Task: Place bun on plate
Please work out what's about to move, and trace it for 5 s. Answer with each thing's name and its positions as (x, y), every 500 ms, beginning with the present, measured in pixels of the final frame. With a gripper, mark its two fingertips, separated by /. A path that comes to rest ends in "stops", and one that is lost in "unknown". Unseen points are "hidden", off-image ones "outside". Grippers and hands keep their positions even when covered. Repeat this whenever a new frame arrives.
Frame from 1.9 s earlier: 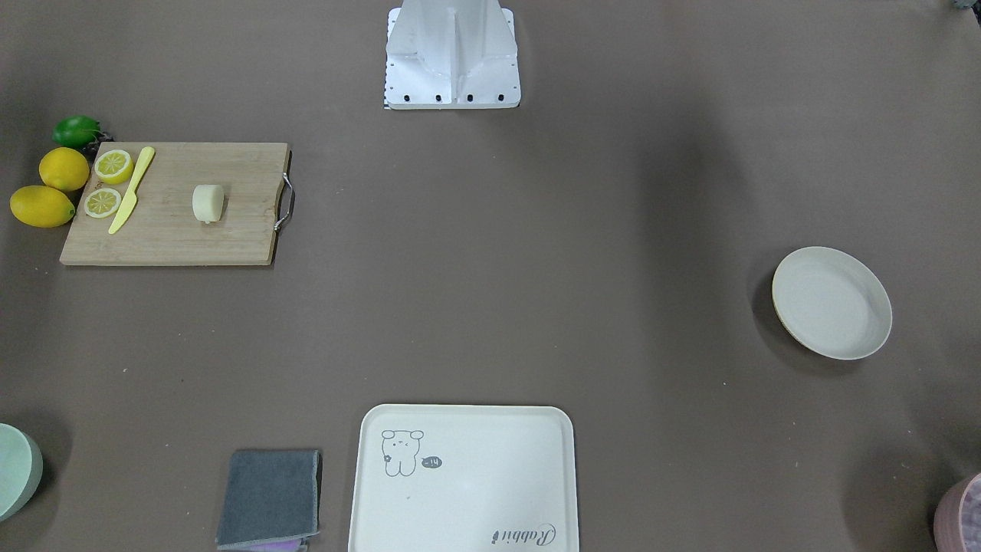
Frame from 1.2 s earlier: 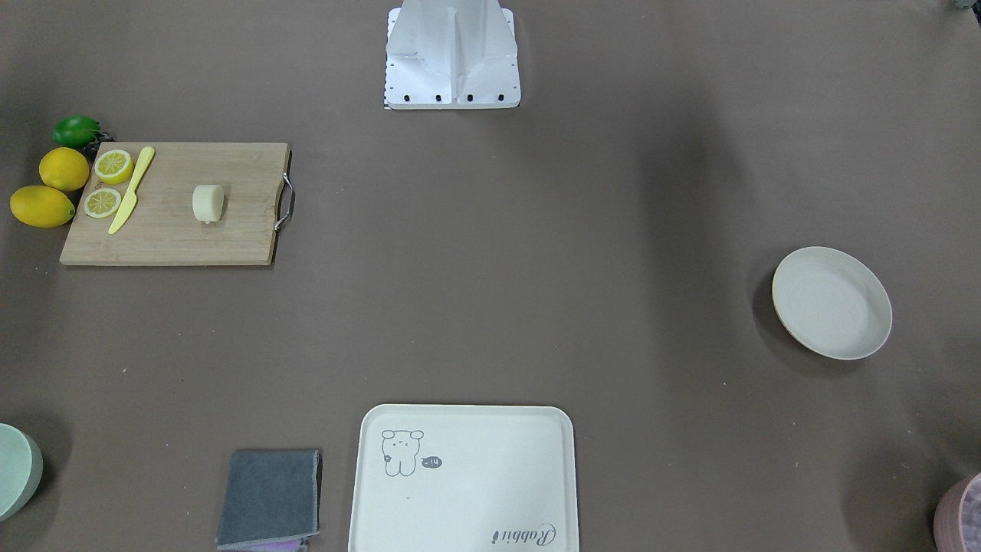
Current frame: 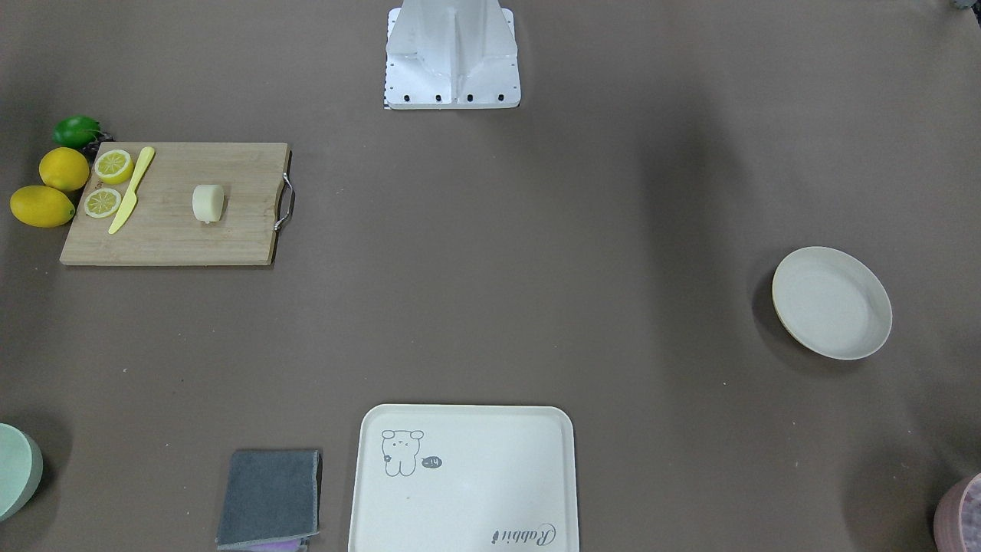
round cream plate: (832, 304) (832, 304) (832, 304) (832, 304) (832, 304) (832, 304) (832, 304) (832, 304) (832, 305) (808, 306) (693, 300)
robot's left gripper: outside outside outside outside outside/(975, 261) (952, 289)/(903, 283) (914, 299)/(868, 294) (888, 298)/(855, 294) (874, 298)/(870, 297) (895, 318)/(892, 318) (813, 316)/(811, 316)

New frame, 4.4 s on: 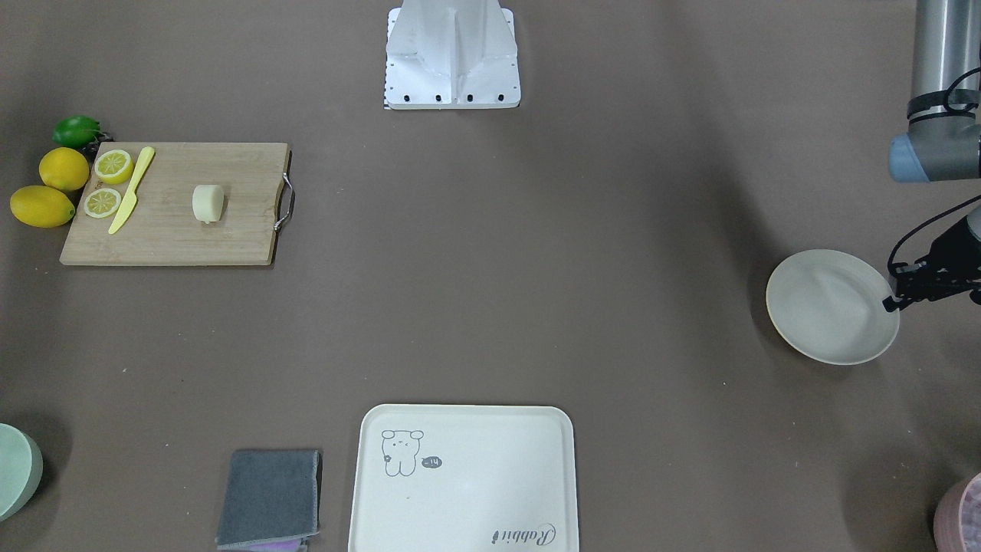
round cream plate: (832, 307) (717, 301) (601, 295) (537, 279) (485, 261) (451, 249) stops
small pale bun: (208, 202) (208, 202) (208, 202) (208, 202) (208, 202) (208, 202) (208, 202) (208, 202) (209, 202) (225, 203) (248, 205)
robot's left gripper: (894, 315)/(891, 314) (847, 321)/(844, 321) (669, 287)/(667, 287) (540, 257)/(538, 257) (503, 235)/(501, 235) (507, 235)/(505, 235) (519, 234)/(505, 236) (536, 228)/(495, 233) (537, 229)/(496, 234) (565, 240)/(522, 243) (645, 275)/(595, 272)
robot's right gripper: outside outside outside outside (56, 224)/outside (153, 214)/(93, 223) (195, 206)/(138, 213) (229, 205)/(174, 209) (234, 204)/(180, 206) (226, 206)/(198, 208) (246, 206)/(238, 207)

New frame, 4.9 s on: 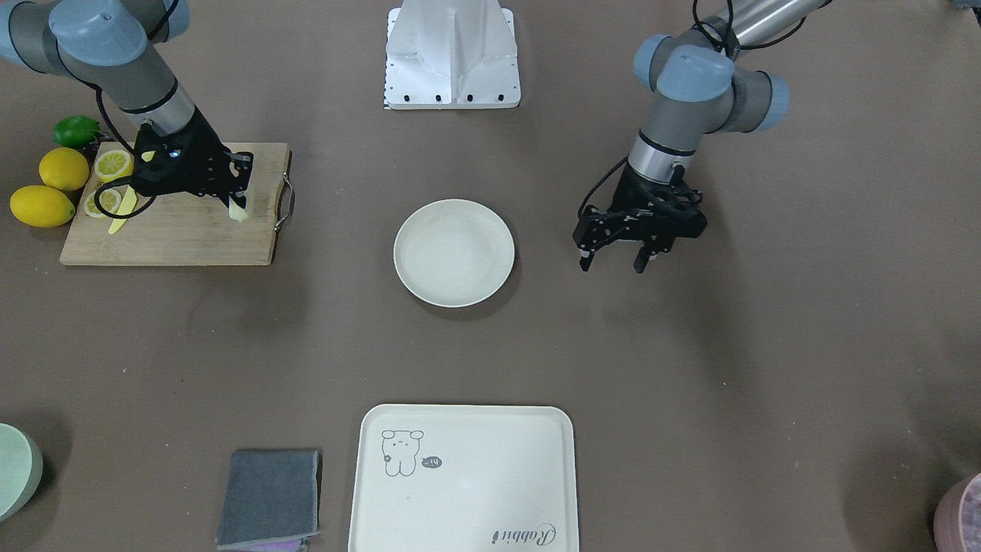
small pale bun: (239, 204) (321, 214) (402, 223) (431, 229) (447, 234) (461, 239) stops
robot's left gripper: (632, 270)/(583, 268) (725, 302)/(672, 301) (776, 305)/(724, 309) (813, 310)/(760, 314) (851, 305)/(797, 307) (871, 299)/(817, 301) (881, 288)/(826, 289) outside/(968, 252) outside outside outside
robot's right gripper: (240, 205)/(232, 206) (331, 213)/(325, 213) (412, 226)/(406, 226) (442, 238)/(436, 239) (453, 240)/(446, 241) (470, 239)/(433, 243) (474, 233)/(418, 239) (333, 215)/(265, 218) (83, 209)/(7, 217) outside outside

